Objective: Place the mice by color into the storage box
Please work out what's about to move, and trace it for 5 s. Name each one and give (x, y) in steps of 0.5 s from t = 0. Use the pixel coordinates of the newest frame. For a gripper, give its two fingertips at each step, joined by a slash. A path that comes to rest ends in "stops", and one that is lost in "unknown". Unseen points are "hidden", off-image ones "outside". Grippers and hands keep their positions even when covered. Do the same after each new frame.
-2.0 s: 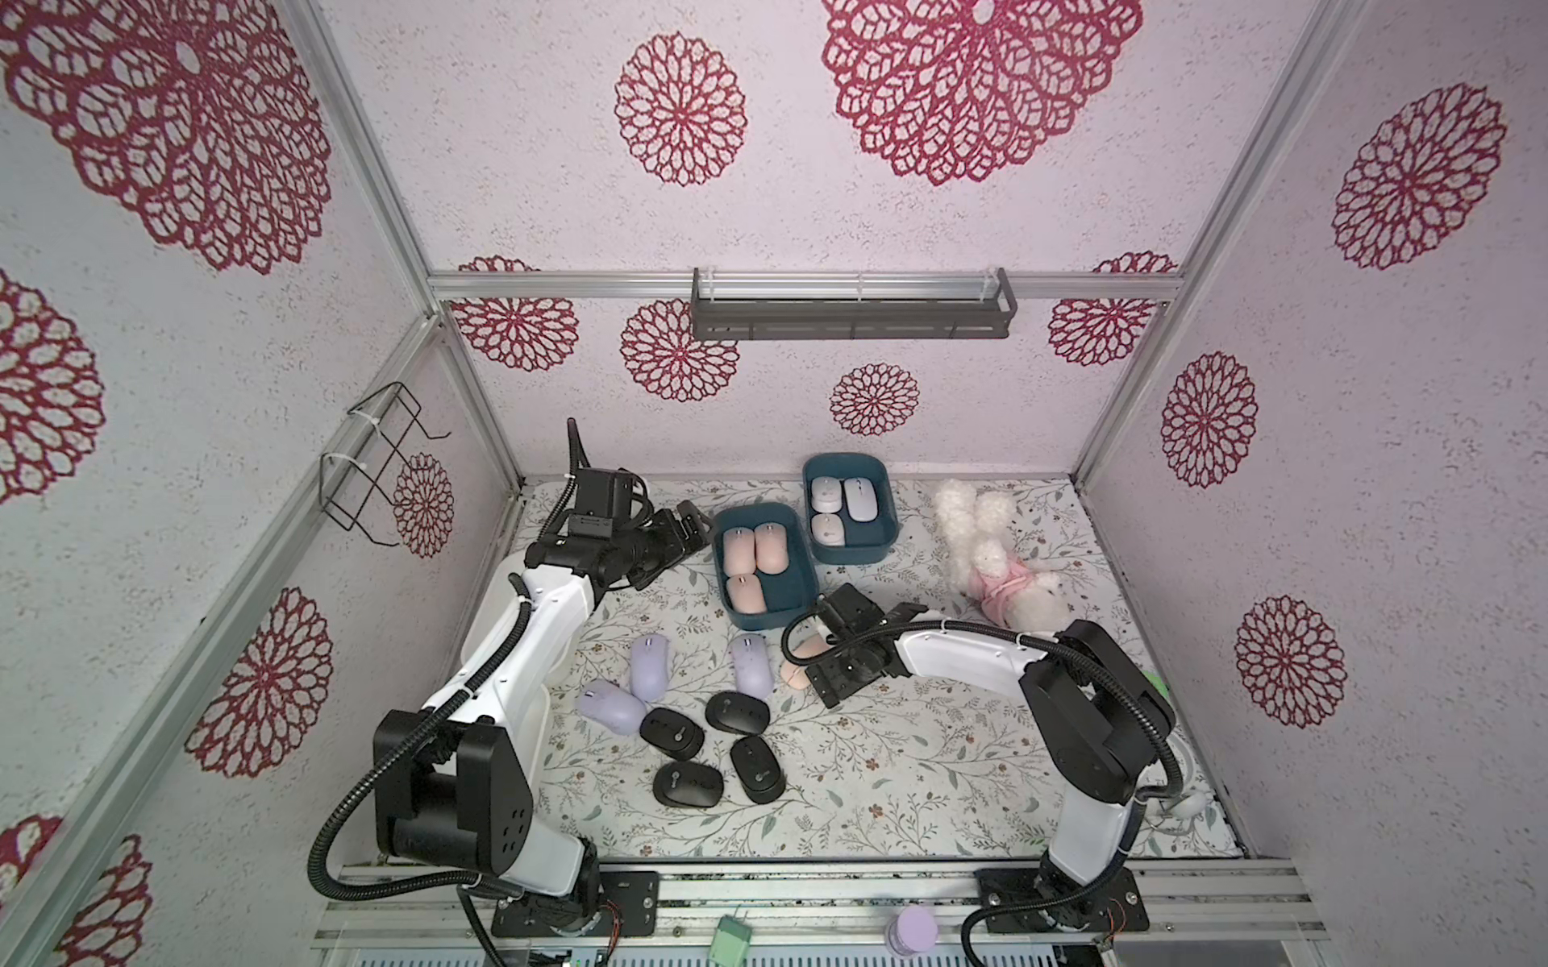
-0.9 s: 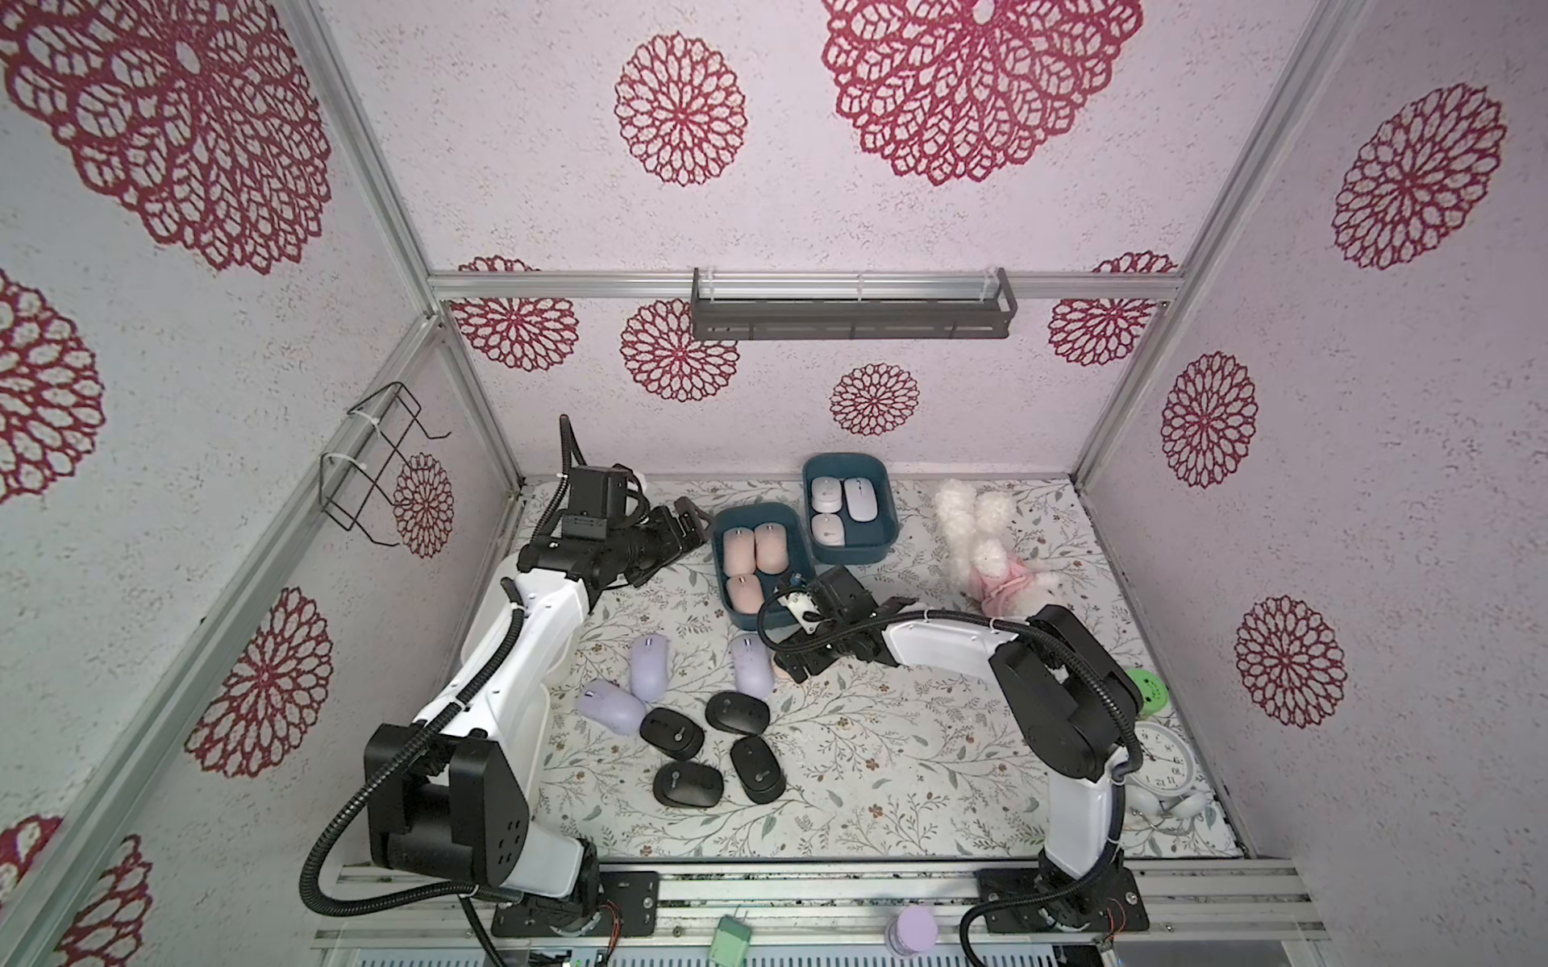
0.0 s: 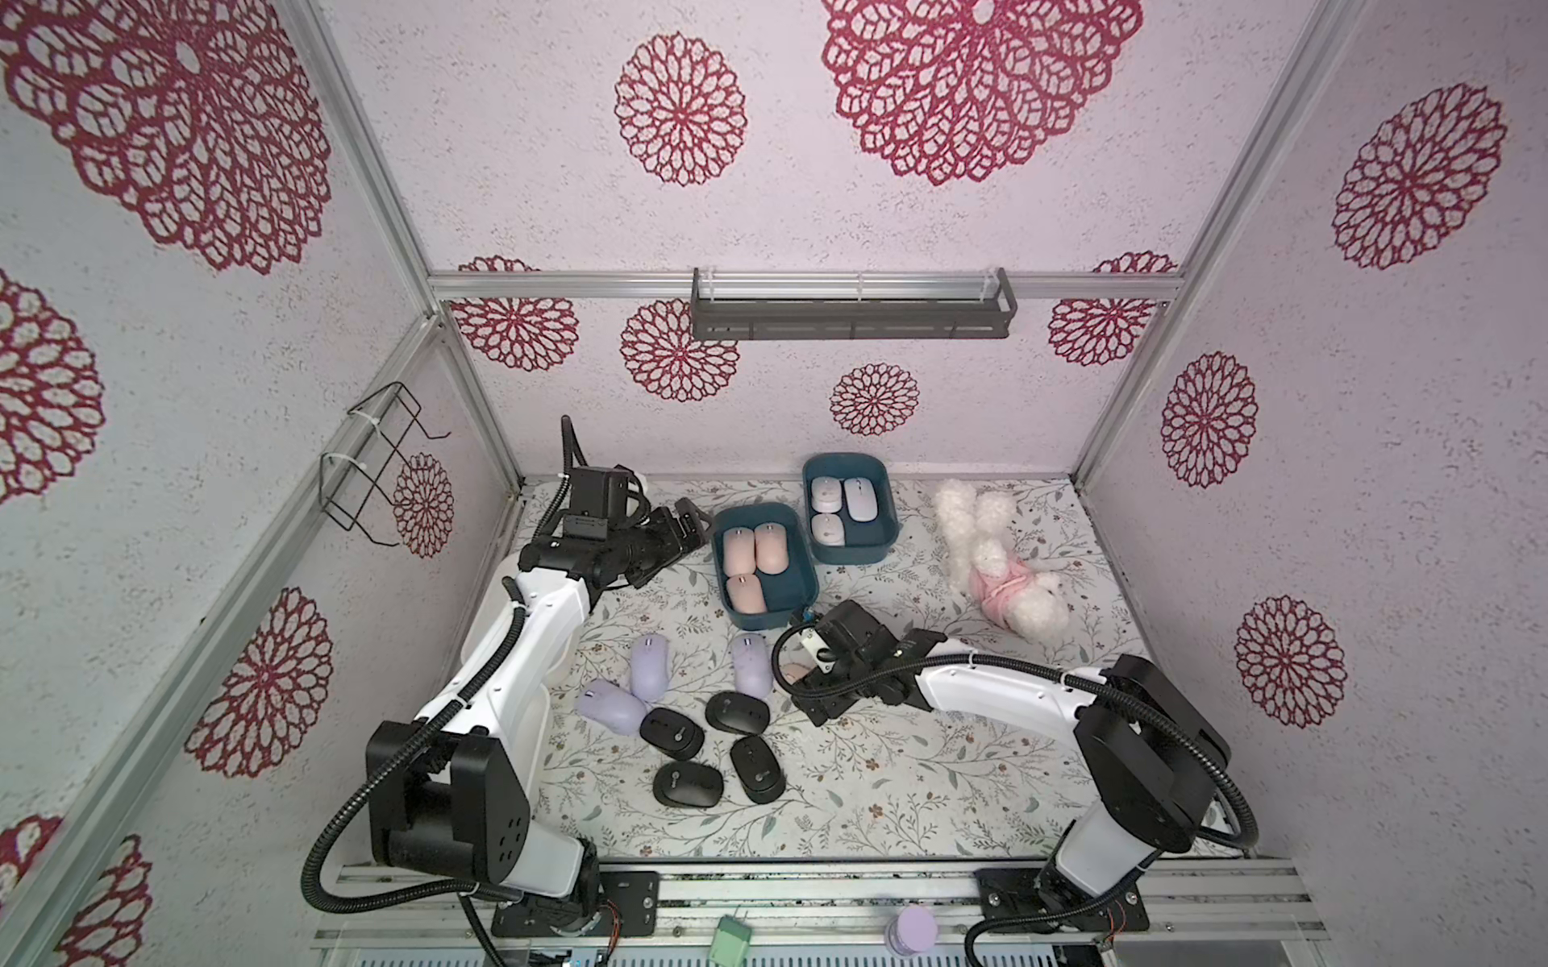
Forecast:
pink mouse: (801, 672) (813, 696) (813, 696) (818, 696) (822, 696) (817, 670) (786, 585) (793, 592) (793, 592) (793, 592) hidden
robot's right gripper: (796, 702)/(835, 671) (798, 684)/(837, 651) (799, 686)/(834, 657) (786, 685)/(820, 653) (794, 704)/(819, 682) (802, 670)/(830, 651) (770, 577)/(801, 568) (777, 586)/(807, 581) (776, 593)/(810, 585) (781, 573)/(817, 563) (831, 642)/(868, 629)

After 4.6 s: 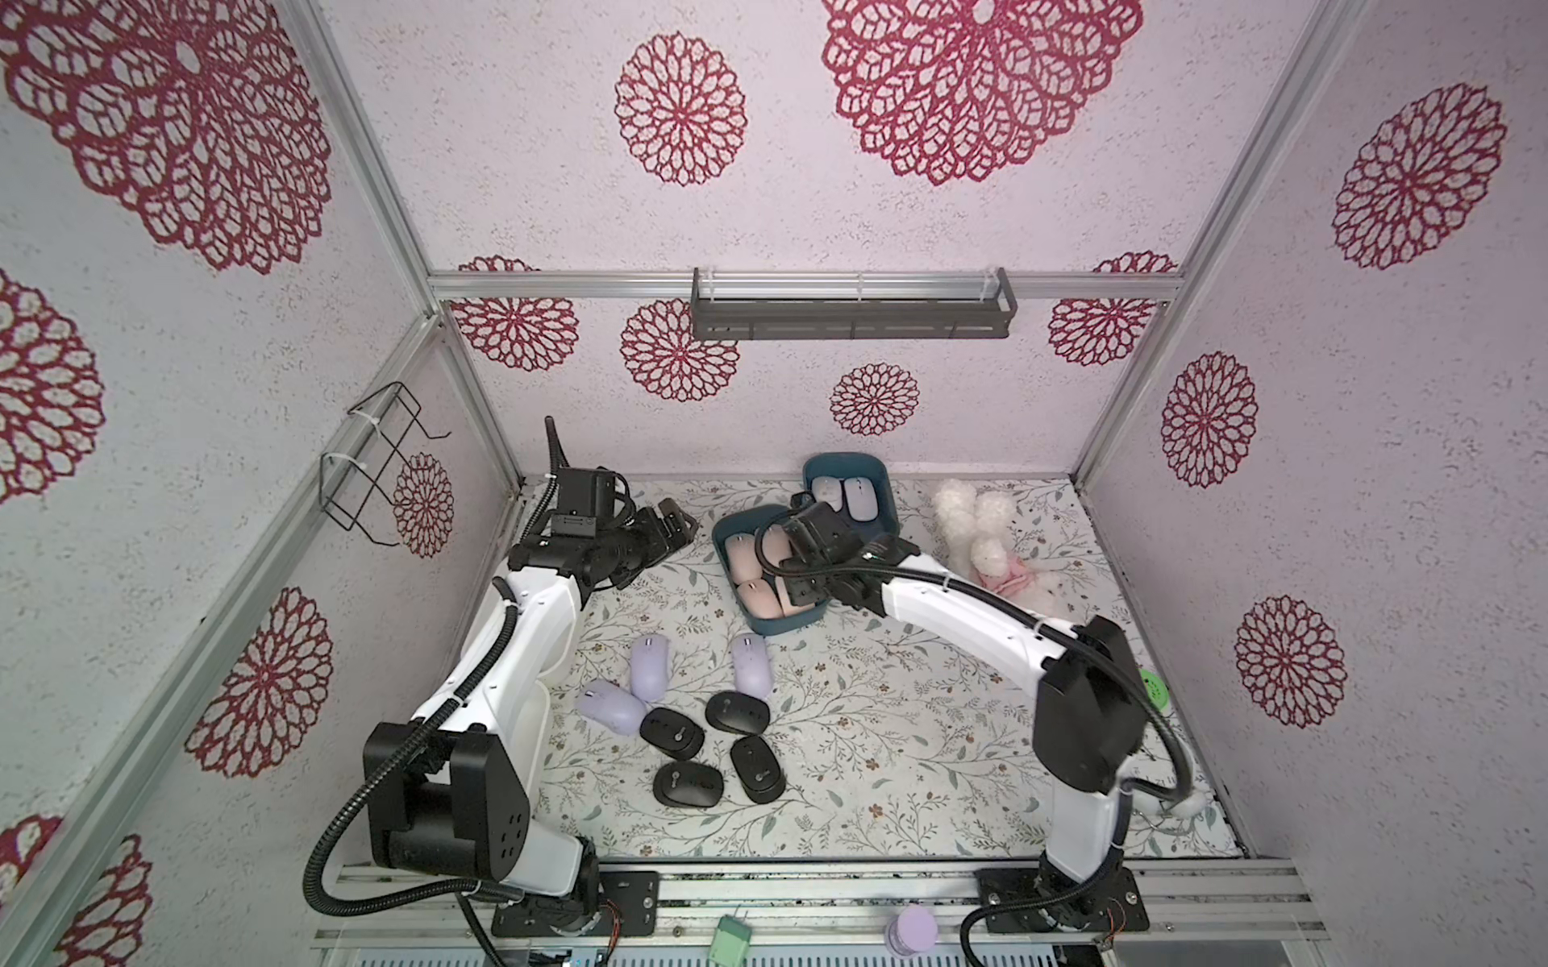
pink mouse: (793, 592) hidden hidden hidden (779, 575) (779, 575) (779, 575) (779, 575) (778, 575) (776, 571) (775, 558)
teal storage box: (769, 568) (769, 568) (769, 568) (757, 554) (759, 551) (762, 551) (762, 551) (762, 551) (761, 551) (759, 546) (759, 534)
pink mouse: (743, 556) (743, 556) (743, 556) (735, 539) (735, 539) (735, 539) (735, 539) (735, 539) (736, 538) (738, 532) (739, 521)
pink mouse: (759, 600) (759, 600) (759, 600) (743, 580) (743, 580) (743, 580) (743, 580) (743, 580) (742, 579) (740, 573) (739, 560)
robot's left gripper: (649, 557)/(695, 525) (653, 557)/(698, 524) (651, 557)/(696, 524) (647, 557)/(693, 524) (643, 559)/(688, 526) (648, 563)/(694, 532) (691, 565)/(728, 544) (704, 567)/(735, 552) (716, 572)/(730, 566) (716, 563)/(721, 561) (705, 537)/(709, 536)
robot's right gripper: (792, 576)/(829, 566) (825, 647)/(862, 634) (779, 646)/(811, 635) (741, 622)/(772, 612) (784, 622)/(820, 610) (874, 637)/(925, 630) (886, 633)/(926, 630) stops

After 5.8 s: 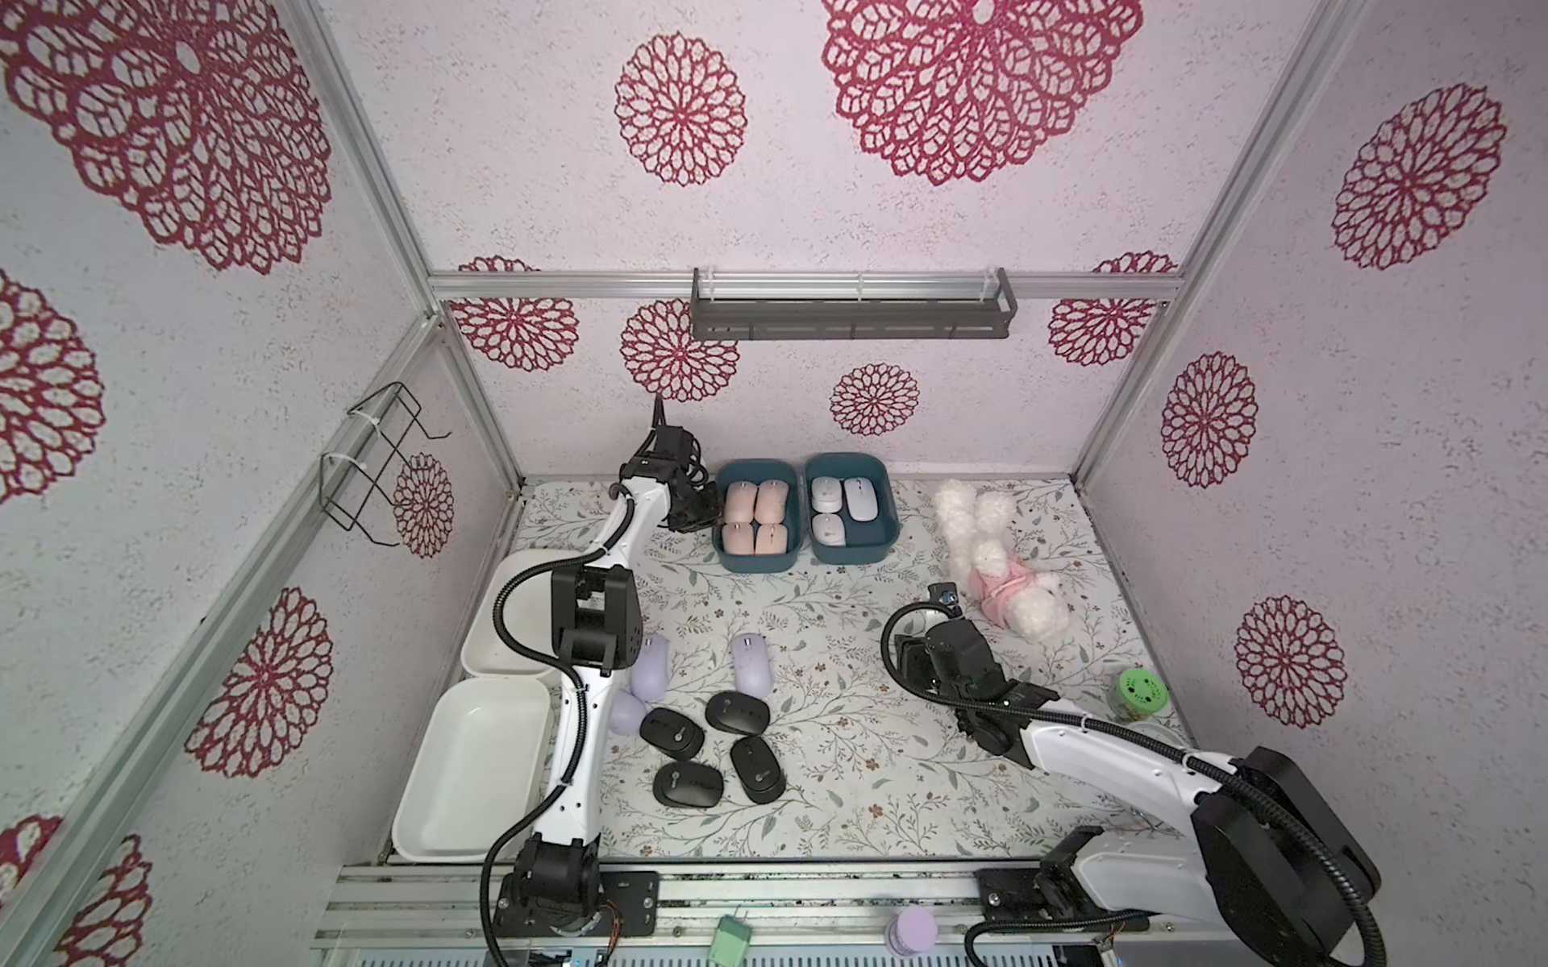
white storage box: (527, 612) (527, 612) (527, 612) (527, 612) (527, 612) (527, 612) (552, 606) (594, 588) (707, 543) (807, 589) (835, 630)
robot's left gripper: (717, 521)/(725, 518) (664, 509)/(697, 497) (567, 610)/(612, 593) (576, 622)/(601, 617) (569, 601)/(611, 593) (556, 629)/(594, 617) (594, 610)/(598, 609) (617, 573)/(621, 572) (766, 555)/(771, 556) (854, 591)/(859, 591) (880, 631)/(884, 631)
robot's right gripper: (897, 639)/(935, 637) (899, 634)/(939, 632) (900, 638)/(941, 637) (899, 638)/(939, 636) (899, 639)/(939, 637) (898, 641)/(937, 639) (897, 643)/(937, 640) (898, 642)/(937, 640) (936, 629)/(978, 635) (970, 626)/(1015, 639) (976, 629)/(1022, 643)

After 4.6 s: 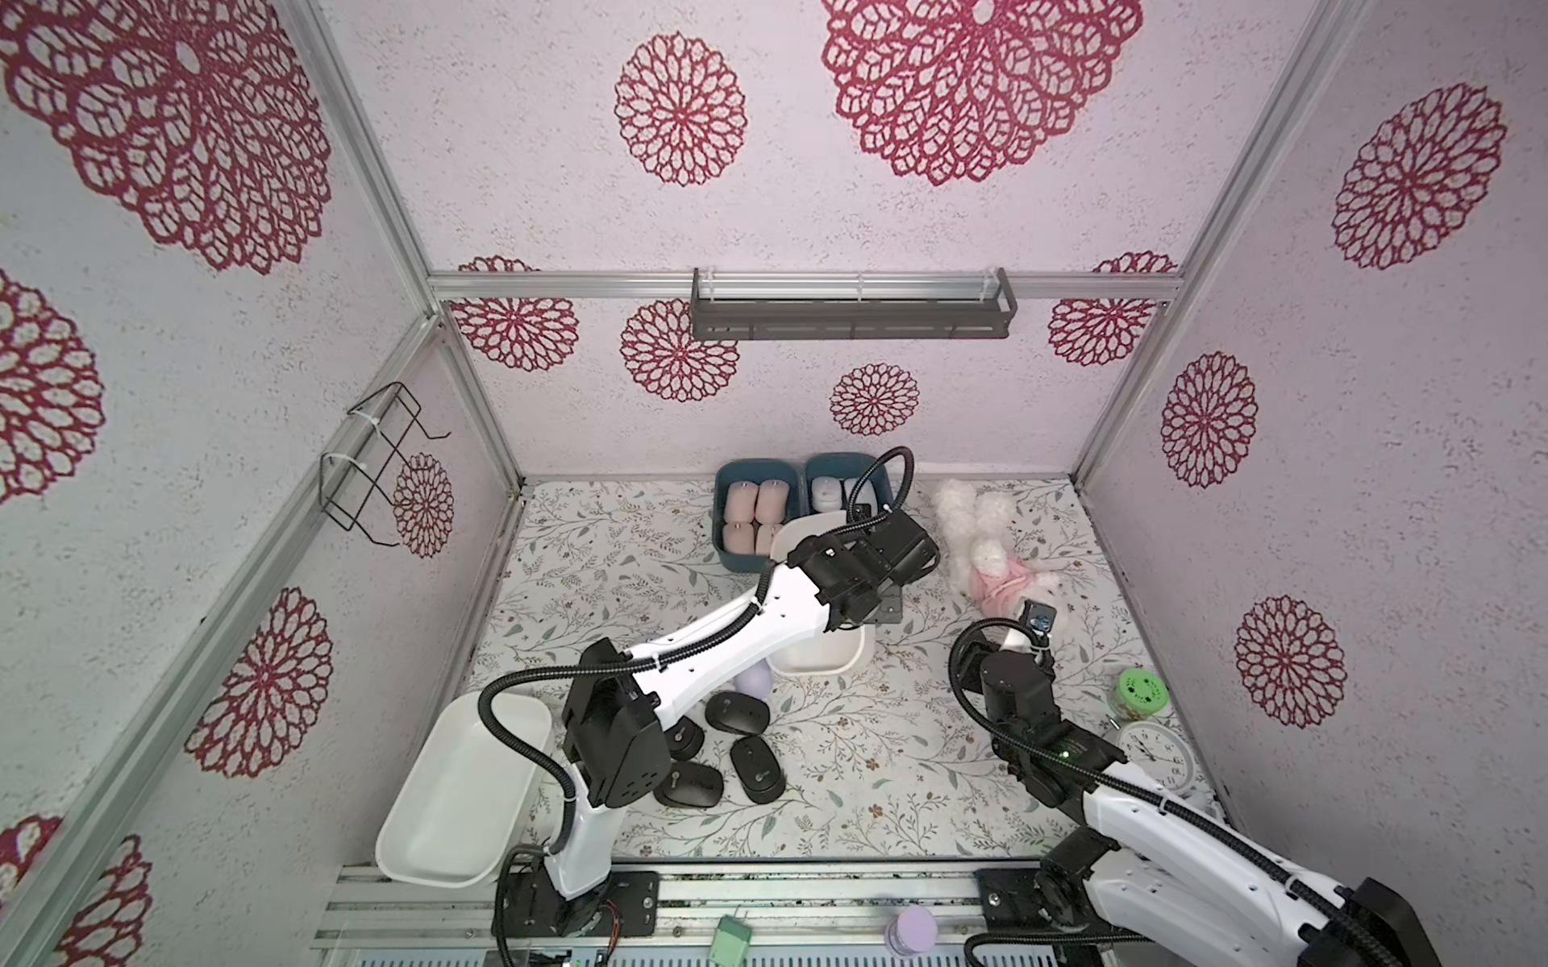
white storage box: (820, 595) (836, 632) (844, 643) (847, 645) (847, 645) (847, 645) (847, 645) (850, 645) stops
robot's left gripper: (860, 597)/(865, 597) (882, 633)/(886, 633) (875, 639)/(907, 635) (845, 573)/(909, 574) (755, 511)/(830, 519) (619, 527)/(686, 506) (615, 539)/(680, 521) (631, 552)/(693, 533) (637, 554)/(697, 535) (628, 554)/(689, 533) (550, 560)/(606, 521)
robot's right gripper: (973, 627)/(1017, 641) (976, 629)/(1022, 643) (976, 629)/(1022, 643) (962, 628)/(1018, 644) (954, 631)/(1001, 643) (921, 612)/(962, 617) (890, 633)/(928, 634) (894, 654)/(914, 653) (904, 650)/(909, 649) (875, 615)/(907, 609) (739, 645)/(777, 628)

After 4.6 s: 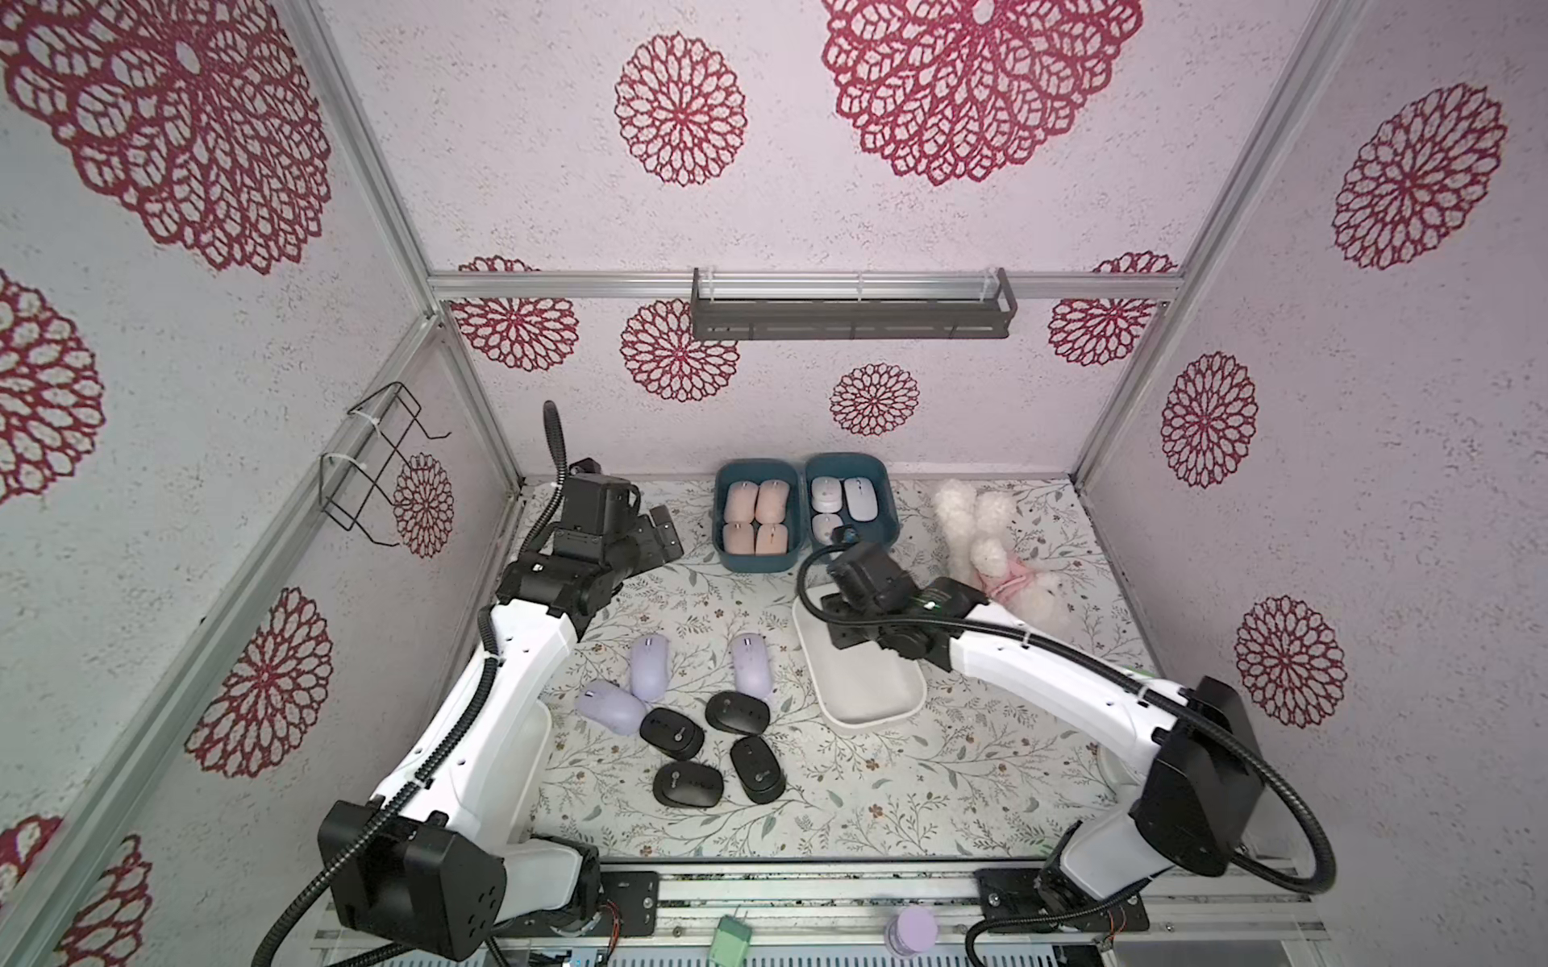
purple mouse: (752, 665) (753, 667) (755, 670) hidden hidden hidden (836, 649) stops
robot's left gripper: (604, 550)/(667, 526) (554, 561)/(607, 521) (565, 557)/(615, 516) (568, 555)/(616, 514) (636, 566)/(680, 532) (632, 564)/(678, 531) (629, 562)/(675, 529) (552, 559)/(601, 518) stops
robot's right gripper: (827, 614)/(860, 604) (731, 649)/(770, 632) (733, 662)/(766, 651) (733, 633)/(766, 621) (832, 619)/(867, 612) (822, 643)/(853, 635) (814, 641)/(853, 632) (730, 612)/(771, 598) (653, 651)/(697, 632) (629, 653)/(673, 632) (645, 658)/(686, 637)

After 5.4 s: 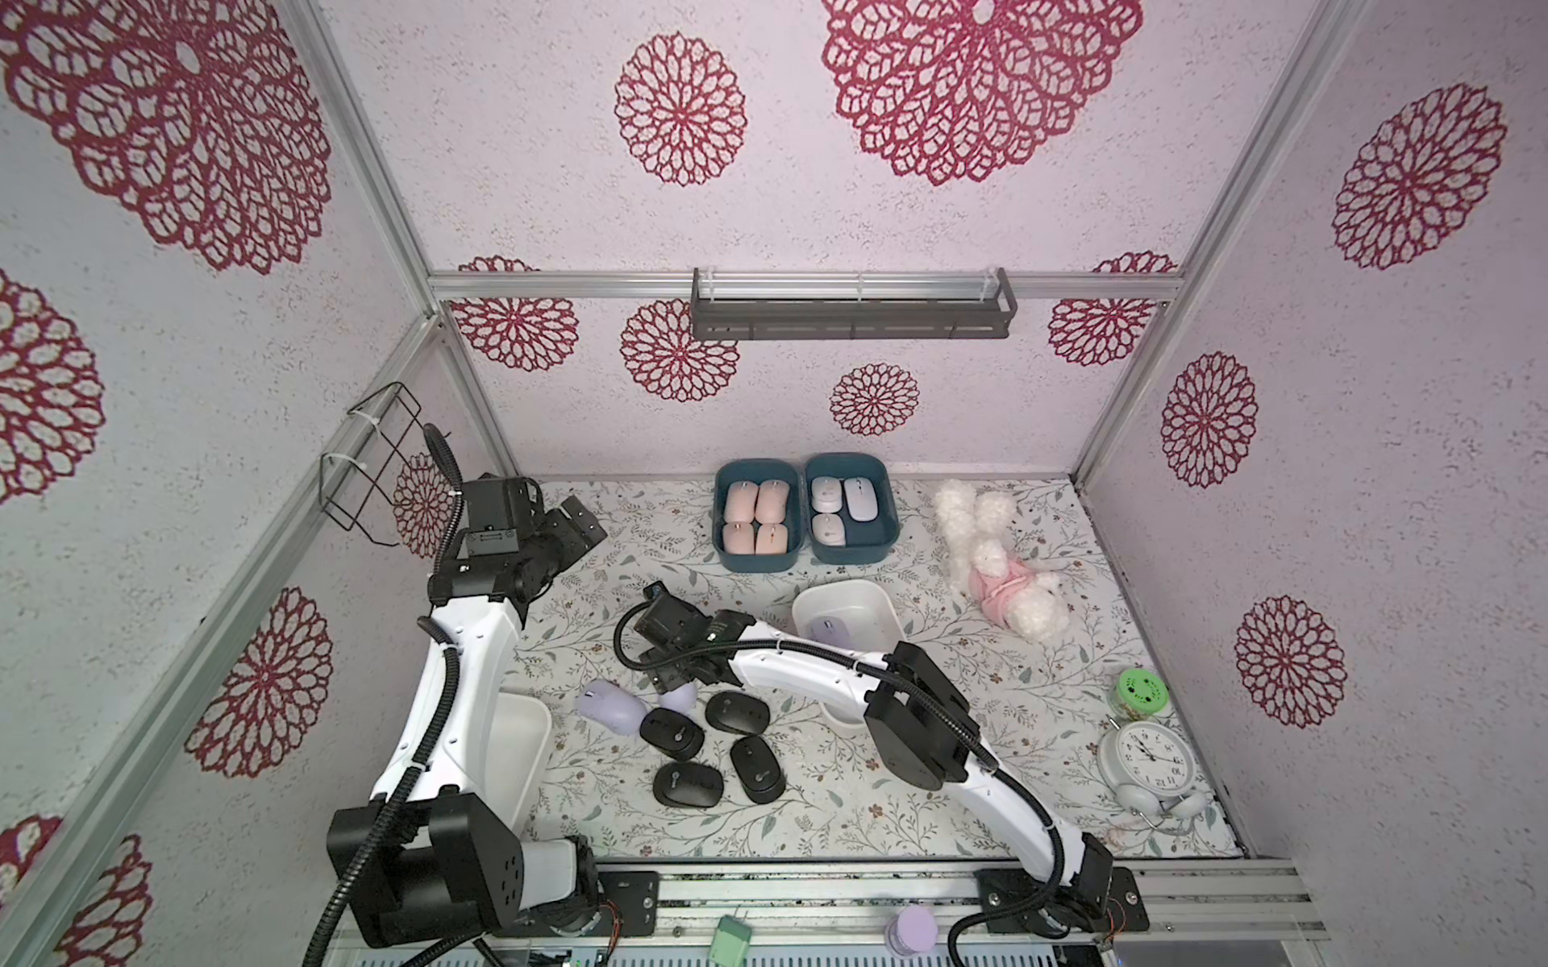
purple mouse: (675, 684) (680, 687) (680, 687) hidden (764, 578) (868, 626) hidden hidden hidden (866, 638) (866, 638)
robot's left gripper: (543, 560)/(592, 518) (546, 560)/(595, 518) (548, 560)/(596, 518) (546, 557)/(594, 515) (568, 553)/(614, 513) (623, 560)/(668, 525) (623, 559)/(668, 524) (623, 559)/(668, 525) (550, 556)/(599, 515) (503, 562)/(550, 513) (513, 562)/(559, 514)
robot's right gripper: (655, 667)/(698, 642) (655, 673)/(692, 657) (663, 680)/(703, 662) (687, 665)/(718, 648) (759, 592)/(792, 578) (863, 631)/(896, 618) (856, 646)/(887, 633) (848, 641)/(884, 626) (732, 644)/(773, 617) (611, 737)/(644, 686) (605, 712)/(625, 681)

